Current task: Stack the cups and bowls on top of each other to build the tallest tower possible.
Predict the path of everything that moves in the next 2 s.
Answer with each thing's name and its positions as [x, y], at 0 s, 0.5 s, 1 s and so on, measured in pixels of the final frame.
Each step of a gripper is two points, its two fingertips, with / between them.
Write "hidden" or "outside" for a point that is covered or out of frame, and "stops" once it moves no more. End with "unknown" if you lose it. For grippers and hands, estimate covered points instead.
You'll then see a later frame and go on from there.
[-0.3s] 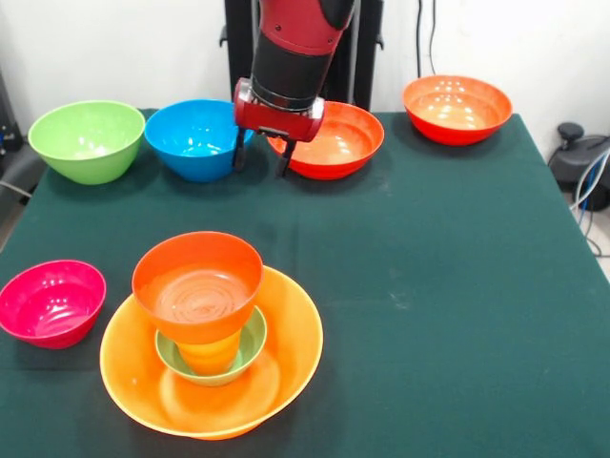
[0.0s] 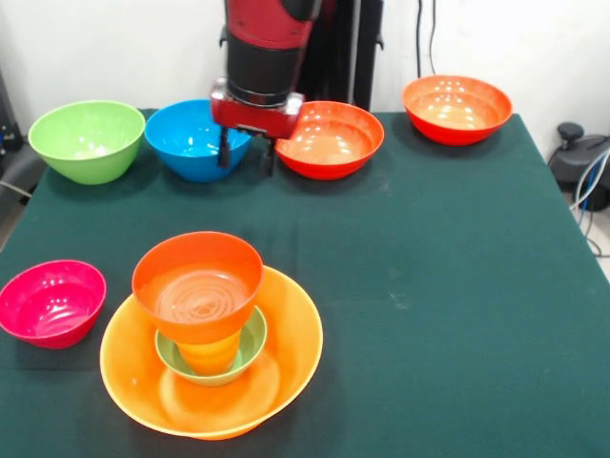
gripper: [268, 178]/[237, 171] [227, 170]/[196, 162] [252, 171]/[220, 166] [268, 159]/[237, 155] [273, 130]/[244, 127]

